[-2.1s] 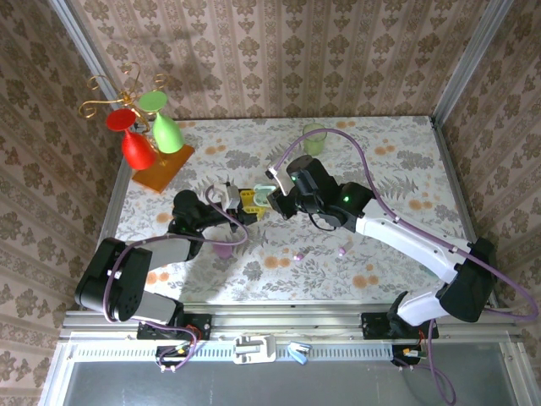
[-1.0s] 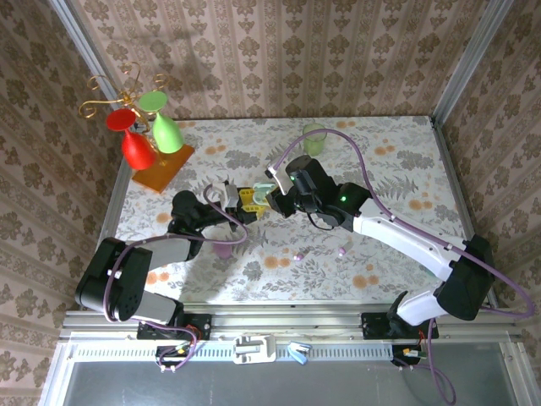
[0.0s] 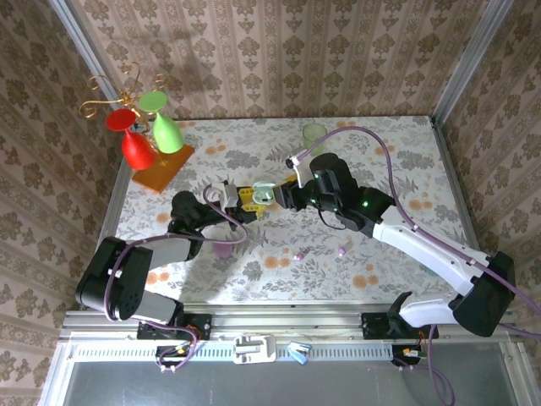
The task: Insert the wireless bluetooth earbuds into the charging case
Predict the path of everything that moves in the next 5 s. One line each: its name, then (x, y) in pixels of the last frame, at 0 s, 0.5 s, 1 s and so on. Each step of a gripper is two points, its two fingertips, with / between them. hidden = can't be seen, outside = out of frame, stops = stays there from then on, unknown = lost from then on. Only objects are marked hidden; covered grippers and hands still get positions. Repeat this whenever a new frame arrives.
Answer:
mint green charging case: (263, 194) (260, 191) (256, 188) (253, 185) stops
mint green earbud: (267, 199) (264, 196) (261, 193) (258, 189) stops
robot's left gripper: (262, 195)/(265, 204) (255, 190)/(259, 199) (254, 188)/(258, 197) (252, 188)/(256, 197) stops
robot's right gripper: (275, 188)/(286, 181) (299, 187)/(312, 187) (267, 199)/(281, 199) (257, 203)/(268, 202) (261, 209)/(268, 208) (256, 213)/(270, 210) (265, 220)/(278, 214) (272, 222)/(286, 218) (261, 210)/(271, 208) (264, 215)/(270, 214) (265, 217)/(274, 214)

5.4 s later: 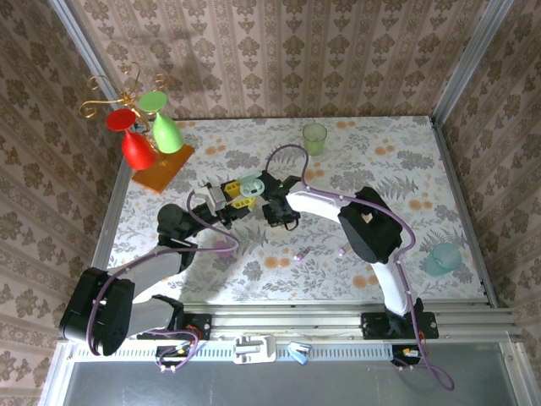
mint green charging case: (251, 184) (251, 184) (251, 184) (251, 184) (251, 184) (251, 184) (251, 184) (240, 180) (232, 177) (236, 178) (246, 185)
robot's left gripper: (250, 186)/(255, 195) (250, 186)/(255, 195) (251, 186)/(255, 195) (251, 186)/(255, 195) (251, 186)/(255, 195) (251, 186)/(255, 195) (251, 186)/(256, 195) (236, 179)/(243, 187) (229, 176)/(236, 183) (229, 177)/(236, 183) (246, 187)/(251, 195)
robot's right gripper: (277, 220)/(283, 218) (290, 223)/(296, 223) (297, 222)/(306, 222) (299, 225)/(309, 226) (296, 229)/(307, 231) (292, 225)/(301, 227) (288, 220)/(296, 221) (294, 226)/(304, 224) (292, 228)/(301, 225) (288, 218)/(303, 213) (264, 205)/(282, 186)

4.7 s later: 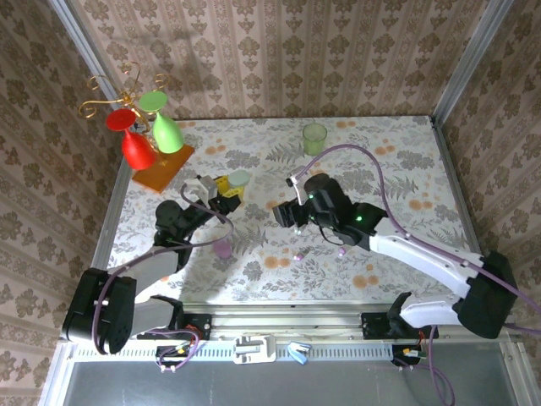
mint green charging case: (239, 179) (251, 189) (253, 192) (252, 191) (251, 189) (251, 189) (250, 189) (250, 188) (250, 187) (247, 186) (245, 185)
robot's left gripper: (236, 180)/(242, 186) (249, 189)/(253, 197) (251, 192)/(255, 200) (251, 191)/(255, 199) (250, 190)/(254, 198) (250, 190)/(254, 198) (249, 190)/(254, 198) (250, 190)/(254, 198) (250, 191)/(255, 199) (250, 190)/(254, 198) (247, 188)/(252, 196)
robot's right gripper: (277, 206)/(297, 195) (258, 200)/(275, 180) (258, 192)/(275, 173) (256, 197)/(272, 177) (257, 196)/(273, 177) (257, 196)/(273, 176) (258, 194)/(275, 176) (258, 188)/(276, 170) (259, 178)/(278, 161) (290, 183)/(314, 175) (296, 214)/(317, 212)

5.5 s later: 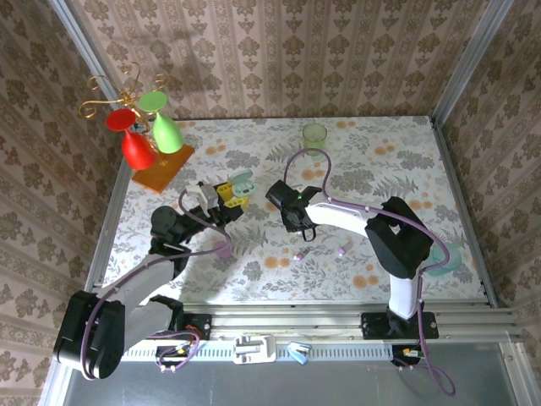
robot's right gripper: (295, 222)/(306, 220) (295, 227)/(303, 225) (296, 228)/(302, 227) (296, 230)/(303, 228) (297, 232)/(301, 230) (299, 233)/(302, 232) (284, 205)/(287, 205) (247, 184)/(249, 184) (238, 183)/(240, 183) stops

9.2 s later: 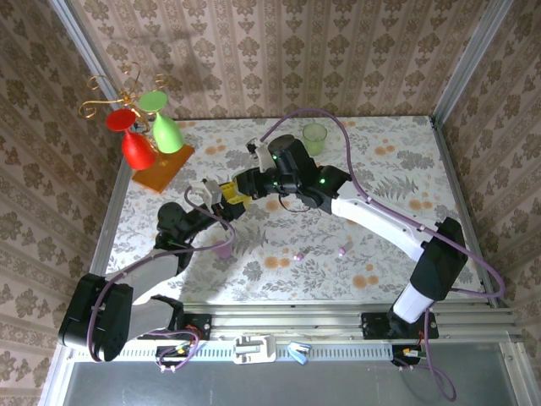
mint green charging case: (244, 183) (244, 184) (243, 184) (244, 184) (244, 184) (244, 184) (245, 186) (245, 187) (246, 185) (247, 184) (276, 180)
robot's left gripper: (244, 187)/(249, 194) (244, 187)/(249, 194) (244, 187)/(249, 194) (243, 186)/(249, 193) (244, 186)/(249, 194) (244, 186)/(249, 194) (244, 187)/(250, 194) (244, 187)/(249, 194) (244, 185)/(250, 193) (243, 183)/(249, 191) (240, 181)/(260, 205)
robot's right gripper: (238, 181)/(241, 180) (238, 180)/(243, 179) (240, 180)/(247, 179) (241, 180)/(248, 178) (237, 184)/(243, 182) (241, 181)/(249, 177) (238, 167)/(248, 164) (249, 184)/(258, 181) (250, 180)/(259, 186) (247, 178)/(249, 182) (276, 168)/(279, 172)

